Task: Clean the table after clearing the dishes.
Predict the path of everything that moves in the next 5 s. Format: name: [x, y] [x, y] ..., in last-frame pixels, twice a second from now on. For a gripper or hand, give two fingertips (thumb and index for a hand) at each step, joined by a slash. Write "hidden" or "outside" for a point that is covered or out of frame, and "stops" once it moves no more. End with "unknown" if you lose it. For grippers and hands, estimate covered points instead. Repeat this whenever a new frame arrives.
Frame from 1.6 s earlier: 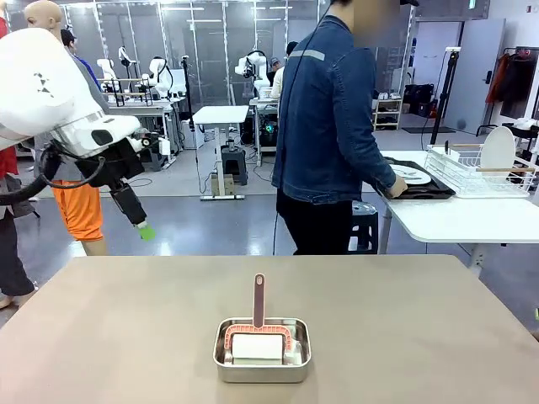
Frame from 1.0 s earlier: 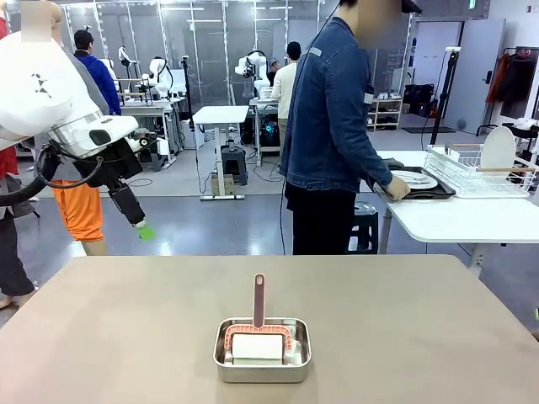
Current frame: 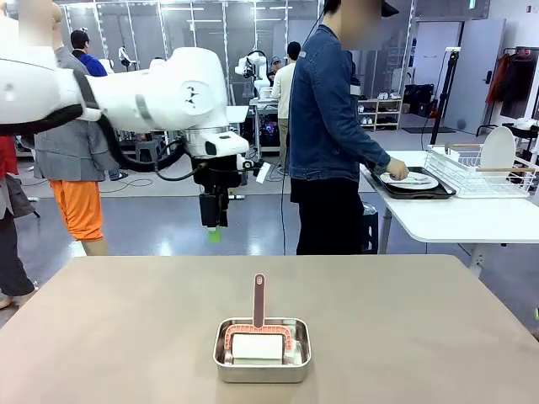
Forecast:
pink lint roller: [258, 333] [258, 333] [258, 333] [258, 333] [258, 333] [258, 333] [257, 335] [257, 335] [257, 332] [250, 284] [200, 268]
dark grey cloth: [373, 160] [376, 150] [379, 141] [384, 138] [390, 139] [394, 140] [395, 136] [383, 138] [375, 140] [374, 141] [381, 143]
metal knife: [409, 179] [407, 172] [405, 164] [402, 154] [398, 143] [395, 135] [390, 133] [405, 132] [440, 141] [446, 144] [447, 152]
hand on the left: [407, 173]/[403, 179] [408, 166]/[403, 172] [410, 159]/[404, 165] [407, 150]/[402, 157] [402, 141]/[399, 149] [396, 135]/[394, 144] [390, 136]/[389, 145] [404, 136]/[403, 144] [443, 125]/[443, 132] [447, 124]/[446, 132] [440, 139]/[441, 146]
hand on the right: outside outside [386, 129]/[394, 126] [389, 129]/[398, 127] [395, 130]/[404, 127] [399, 131]/[408, 129] [391, 127]/[402, 127] outside outside outside outside
robot's left gripper: [215, 241]/[224, 225] [238, 250]/[244, 240] [249, 266]/[254, 256] [258, 282]/[263, 274] [260, 296]/[265, 290] [259, 304]/[264, 299] [260, 310]/[262, 308] [258, 311]/[259, 310] [258, 309]/[259, 308] [249, 260]/[246, 259] [198, 250]/[192, 251]

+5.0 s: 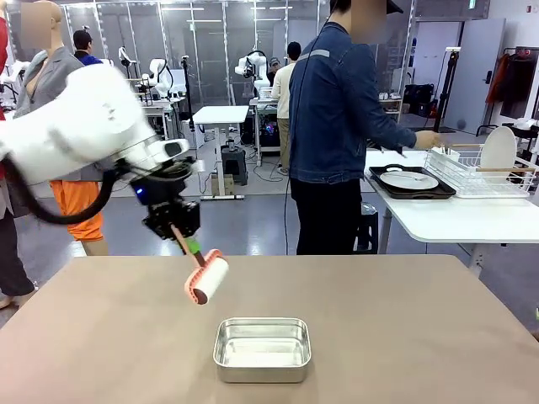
pink lint roller: [200, 268] [198, 271] [195, 273] [190, 280] [188, 294] [186, 300] [171, 304] [120, 307] [66, 311] [48, 307] [44, 286]
dark grey cloth: [381, 143] [377, 146] [374, 150] [398, 140] [400, 142] [398, 139] [395, 139] [397, 140] [393, 137] [393, 142] [392, 143]
metal fork: [408, 177] [408, 176] [405, 168] [395, 139] [398, 138] [402, 136] [401, 136] [399, 136] [401, 135] [398, 137] [394, 137]
hand on the left: [440, 139]/[441, 146] [422, 157]/[420, 164] [407, 164]/[403, 172] [398, 137]/[395, 146] [396, 137]/[393, 146] [400, 135]/[398, 144] [400, 135]/[399, 144] [397, 133]/[395, 143] [399, 133]/[397, 142] [395, 136]/[393, 145] [391, 138]/[389, 146]
robot's left gripper: [198, 250]/[192, 251] [185, 256]/[178, 258] [188, 255]/[181, 257] [178, 265]/[172, 268] [172, 279]/[167, 284] [179, 289]/[175, 294] [158, 293]/[154, 298] [102, 296]/[98, 301] [45, 298]/[39, 302] [31, 295]/[24, 298] [32, 266]/[24, 268]

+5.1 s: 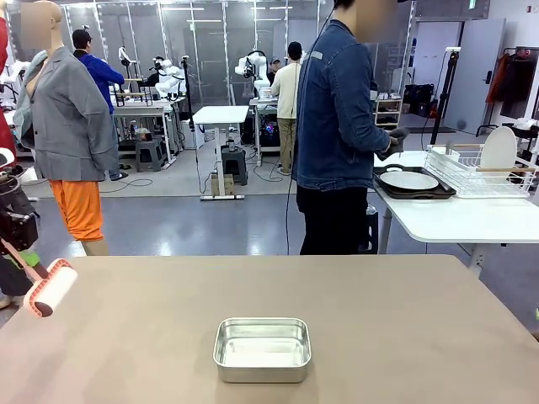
pink lint roller: [44, 281] [45, 284] [45, 287] [102, 285] [159, 283] [209, 283] [215, 277] [234, 284] [249, 297] [261, 311] [266, 325]
white plate: [408, 180] [408, 180] [408, 180] [408, 177] [407, 175] [404, 168] [402, 152] [413, 158] [407, 157] [402, 153] [423, 151]
dark grey cloth: [392, 143] [382, 145] [373, 147] [379, 147] [385, 146] [392, 145] [408, 146] [395, 150] [400, 147] [404, 143] [387, 155]
metal fork: [393, 137] [419, 141] [446, 146] [446, 148] stops
hand on the left: [390, 138]/[388, 146] [417, 136]/[416, 145] [445, 135]/[444, 143] [432, 147]/[429, 155] [419, 159]/[415, 167] [407, 165]/[401, 173] [399, 151]/[395, 158] [406, 155]/[401, 162] [402, 154]/[397, 162] [398, 151]/[393, 159] [425, 147]/[423, 156]
hand on the right: [394, 131]/[405, 132] outside outside outside outside [392, 140]/[397, 144] [403, 140]/[408, 147] [395, 144]/[400, 148] [393, 139]/[398, 143] [393, 136]/[399, 140] outside
robot's left gripper: [32, 264]/[23, 266] [32, 270]/[24, 272] [33, 270]/[24, 272] [53, 246]/[46, 245] [146, 226]/[143, 221] [208, 268]/[208, 260] [210, 265]/[210, 257] [240, 274]/[241, 267] [259, 290]/[260, 283] [260, 293]/[261, 287] [266, 304]/[267, 299]

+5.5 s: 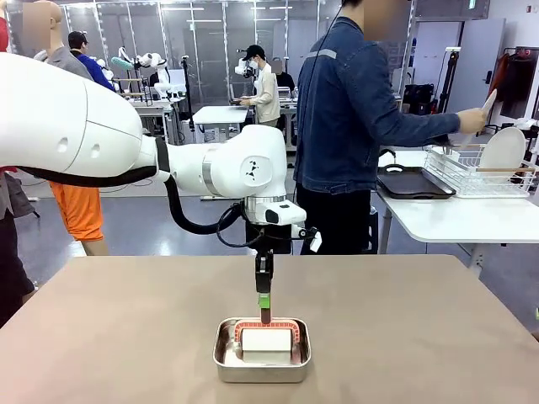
white plate: [478, 119] [477, 131] [476, 143] [475, 156] [472, 157] [468, 159] stops
hand on the left: [485, 114]/[483, 124] [470, 137]/[469, 146] [454, 161]/[454, 168] [439, 184]/[440, 190] [411, 193]/[408, 199] [384, 201]/[376, 208] [359, 208]/[348, 215] [343, 206]/[334, 215] [255, 223]/[249, 230] [201, 231]/[198, 238] [203, 237]/[199, 244]
hand on the right: outside outside outside outside outside outside outside [350, 192]/[353, 198] [339, 212]/[342, 219] [301, 234]/[304, 241] [299, 240]/[302, 248]
robot's left gripper: [266, 307]/[267, 303] [265, 302]/[269, 285] [264, 292]/[268, 274] [264, 286]/[268, 267] [264, 289]/[268, 271] [265, 289]/[268, 271] [273, 237]/[269, 232] [183, 177]/[191, 197] [25, 201]/[54, 227] outside outside

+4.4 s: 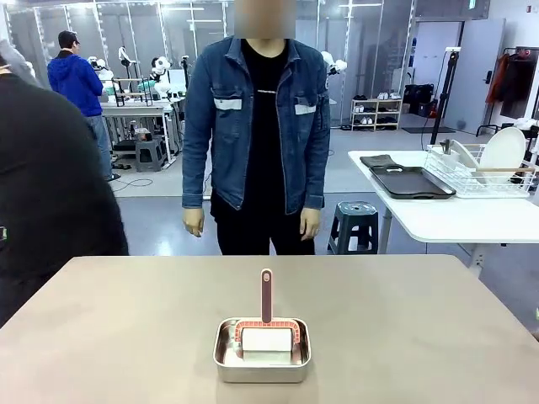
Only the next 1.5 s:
hand on the left: [201, 230]/[198, 237] [202, 236]/[199, 243] [204, 242]/[200, 249] [205, 248]/[200, 256]
hand on the right: [302, 232]/[304, 240] [300, 239]/[303, 246] [298, 245]/[301, 253] [296, 252]/[300, 259]
robot's left gripper: outside/[3, 231] outside outside outside

